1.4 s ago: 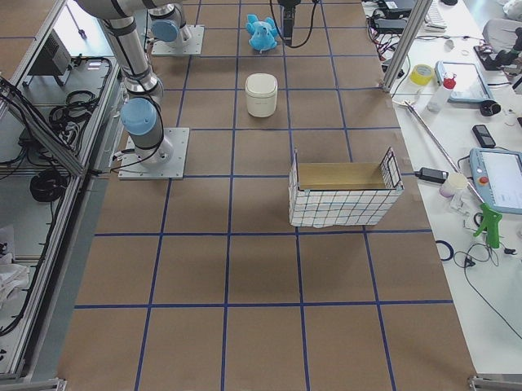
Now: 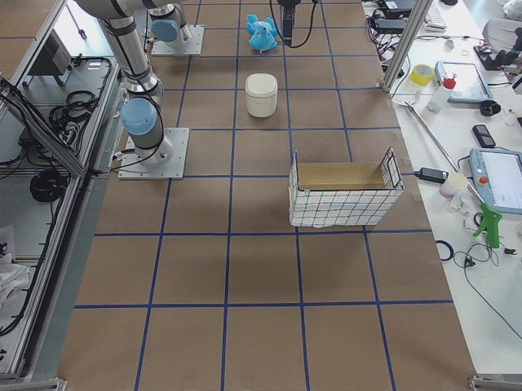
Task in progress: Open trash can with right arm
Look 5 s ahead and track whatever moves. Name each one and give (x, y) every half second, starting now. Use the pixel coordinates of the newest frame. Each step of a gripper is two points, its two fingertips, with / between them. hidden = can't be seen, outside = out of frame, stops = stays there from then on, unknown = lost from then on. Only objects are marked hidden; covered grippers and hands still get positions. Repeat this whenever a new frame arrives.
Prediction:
black robot gripper: (288, 46)/(288, 41) (289, 45)/(289, 41) (290, 44)/(290, 41) (291, 43)/(291, 42) (291, 43)/(291, 41) (281, 46)/(281, 44) (268, 63)/(268, 62) (264, 79)/(264, 77) (263, 87)/(263, 86) stops

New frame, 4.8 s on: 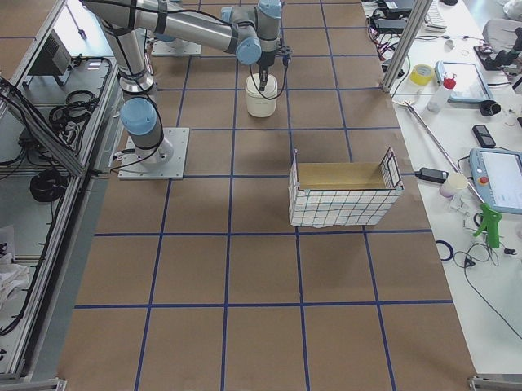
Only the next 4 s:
black robot gripper: (262, 91)/(262, 90) (263, 91)/(263, 89) (264, 91)/(264, 89) (265, 86)/(265, 84) (272, 62)/(272, 60) (278, 44)/(278, 42) (283, 47)/(283, 45) (287, 49)/(287, 47) (290, 51)/(290, 49)

